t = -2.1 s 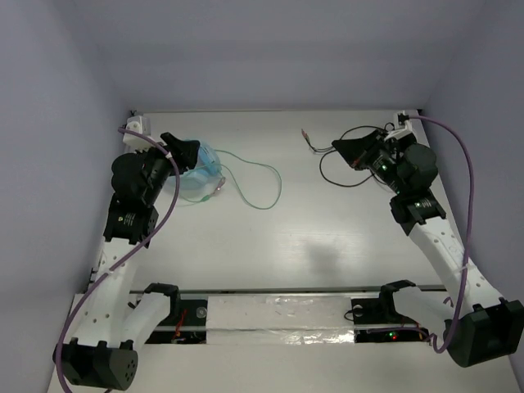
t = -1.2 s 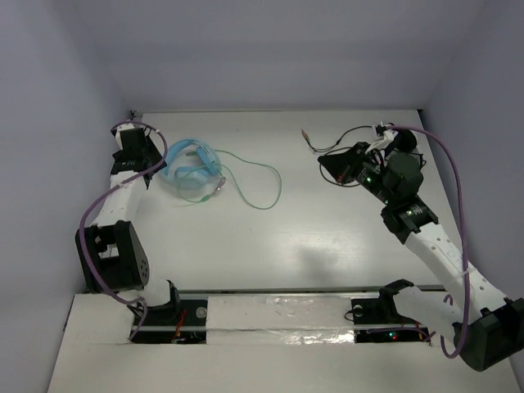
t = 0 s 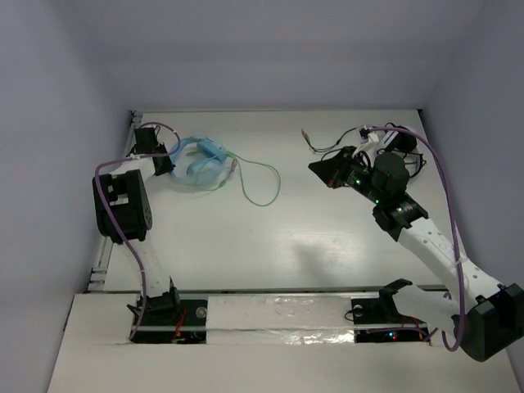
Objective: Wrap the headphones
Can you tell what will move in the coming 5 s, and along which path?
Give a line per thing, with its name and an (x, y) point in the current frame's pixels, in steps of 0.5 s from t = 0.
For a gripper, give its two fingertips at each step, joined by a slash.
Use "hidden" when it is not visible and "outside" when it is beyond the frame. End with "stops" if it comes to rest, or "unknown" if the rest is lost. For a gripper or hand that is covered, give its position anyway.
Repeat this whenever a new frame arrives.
light blue headphones with green cable: (200, 162) (205, 161) (209, 159) (236, 144) (256, 126) (254, 109) (252, 92) (255, 95) (256, 93) (253, 82) (253, 79)
robot's left gripper: (168, 171)/(172, 169) (165, 177)/(179, 172) (179, 170)/(183, 169) (227, 112)/(232, 113) (206, 124)/(212, 125) (206, 74)/(213, 74) (209, 81)/(215, 81) (216, 94)/(221, 93) (219, 96)/(223, 95) (217, 86)/(221, 84) (215, 79)/(219, 77)
robot's right gripper: (308, 165)/(308, 165) (309, 164)/(309, 164) (308, 164)/(308, 164) (298, 158)/(302, 156) (312, 152)/(315, 150) (302, 168)/(302, 168) (303, 177)/(303, 177) (293, 196)/(304, 191) (280, 197)/(291, 193) (273, 183)/(288, 179) (258, 166)/(271, 163)

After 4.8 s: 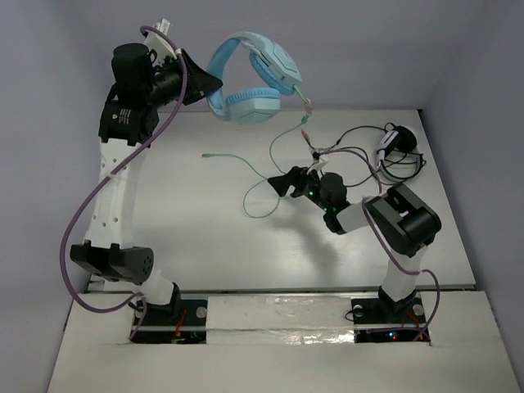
light blue headphones with green cable: (255, 79) (251, 79) (240, 64) (238, 116) (264, 154) (274, 176) (276, 186) (277, 183) (279, 180) (282, 176) (281, 171)
robot's left gripper: (217, 82)/(221, 80) (216, 80)/(220, 79) (200, 70)/(204, 68) (200, 135)/(204, 132) (236, 151)/(241, 151) (245, 164)/(249, 165) (259, 170)/(262, 172) (268, 173)/(270, 175) (266, 160)/(268, 161) (268, 156)/(270, 157) (270, 151)/(271, 152)
robot's right gripper: (269, 178)/(283, 175) (251, 162)/(259, 160) (259, 176)/(259, 176) (282, 197)/(282, 197) (281, 186)/(281, 186) (298, 189)/(298, 189) (322, 180)/(322, 180) (324, 169)/(324, 169) (325, 173)/(325, 173) (325, 165)/(325, 165) (311, 156)/(319, 155)

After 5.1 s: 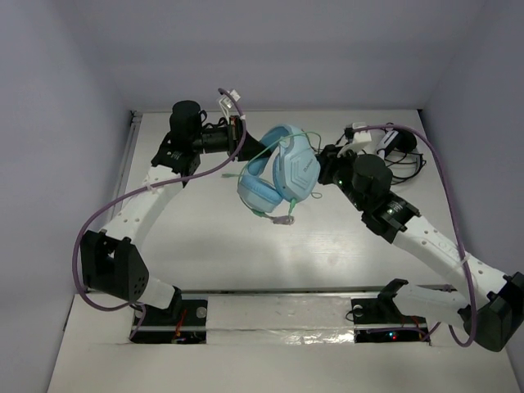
light blue headphones with green cable: (280, 170) (278, 156) (275, 142) (274, 130) (276, 113) (262, 100) (257, 120) (264, 143) (266, 182) (268, 205) (269, 218)
robot's left gripper: (270, 151)/(271, 152) (266, 139)/(268, 140) (263, 128)/(264, 128) (262, 119)/(263, 119) (257, 108)/(259, 108) (232, 98)/(235, 96) (221, 131)/(225, 129) (228, 147)/(232, 145) (235, 182)/(239, 182) (237, 188)/(241, 189) (242, 198)/(246, 200)
robot's right gripper: (307, 155)/(316, 154) (292, 171)/(305, 166) (287, 177)/(299, 173) (280, 172)/(289, 169) (279, 170)/(279, 170) (276, 204)/(276, 204) (277, 223)/(277, 223) (279, 224)/(279, 224) (292, 210)/(292, 210) (300, 216)/(300, 216) (306, 207)/(306, 207)

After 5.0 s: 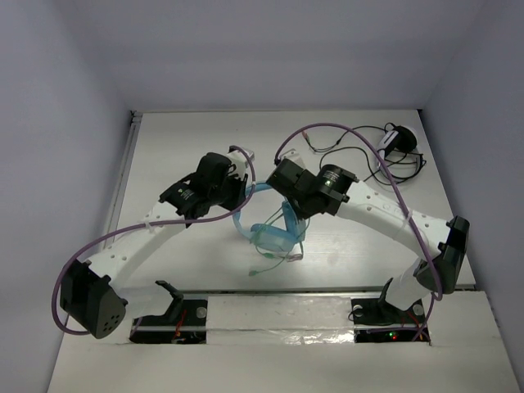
light blue headphones with green cable: (269, 219) (271, 215) (274, 219) (280, 220) (283, 218) (286, 216) (286, 215) (287, 215) (287, 215) (287, 216) (282, 209)
robot's left gripper: (242, 198)/(246, 200) (244, 190)/(248, 193) (248, 192)/(252, 195) (257, 192)/(260, 194) (248, 185)/(252, 187) (263, 185)/(266, 187) (263, 184)/(266, 187) (264, 185)/(268, 187) (265, 185)/(268, 188) (266, 185)/(269, 188) (259, 181)/(263, 184)
robot's right gripper: (307, 206)/(307, 206) (314, 200)/(324, 196) (329, 189)/(336, 188) (323, 185)/(323, 185) (305, 164)/(305, 164) (271, 172)/(275, 166) (278, 187)/(278, 185) (279, 195)/(278, 188) (276, 199)/(273, 187) (267, 192)/(267, 192) (288, 150)/(288, 150)

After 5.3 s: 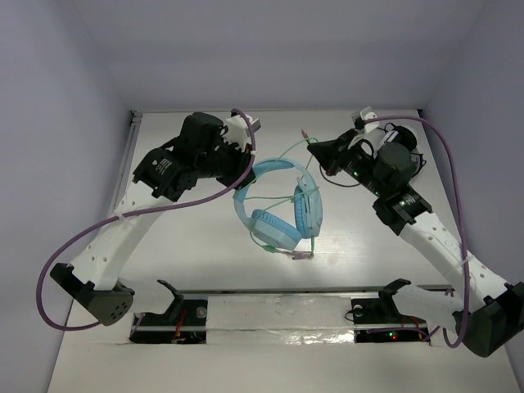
light blue headphones with green cable: (279, 205) (277, 188) (277, 179) (275, 174) (273, 171) (271, 172) (269, 175) (270, 184) (273, 194) (275, 197) (277, 201)
robot's left gripper: (252, 176)/(256, 179) (246, 162)/(251, 164) (249, 157)/(254, 159) (241, 145)/(246, 147) (241, 150)/(246, 151) (236, 155)/(241, 156) (233, 155)/(238, 156) (237, 162)/(242, 163) (236, 174)/(240, 175) (242, 178)/(246, 179) (244, 179)/(249, 180)
robot's right gripper: (309, 144)/(309, 144) (308, 161)/(308, 161) (304, 156)/(304, 156) (318, 164)/(318, 164) (314, 164)/(314, 164) (316, 159)/(316, 159) (295, 180)/(295, 180) (312, 174)/(312, 174) (316, 156)/(316, 156) (313, 146)/(313, 146) (312, 160)/(312, 160)

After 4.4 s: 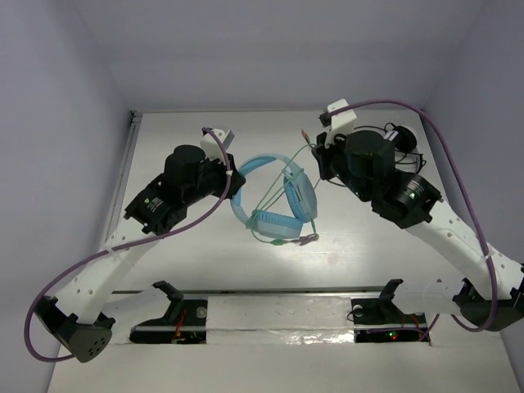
light blue headphones with green cable: (274, 196) (277, 200) (276, 193) (282, 179) (287, 172) (290, 163) (282, 157) (275, 163) (273, 175) (271, 187) (272, 195)
robot's left gripper: (241, 177)/(246, 179) (243, 179)/(248, 180) (247, 171)/(251, 172) (249, 155)/(253, 157) (252, 147)/(256, 149) (254, 144)/(258, 145) (245, 144)/(249, 144) (233, 159)/(238, 158) (229, 178)/(233, 176) (232, 186)/(237, 185) (238, 197)/(242, 196)
robot's right gripper: (315, 147)/(315, 147) (312, 157)/(312, 157) (306, 163)/(306, 163) (302, 164)/(308, 162) (294, 177)/(299, 175) (290, 190)/(293, 189) (292, 203)/(293, 203) (287, 215)/(288, 215) (285, 216)/(286, 216) (286, 216)/(292, 219) (298, 214)/(308, 216)

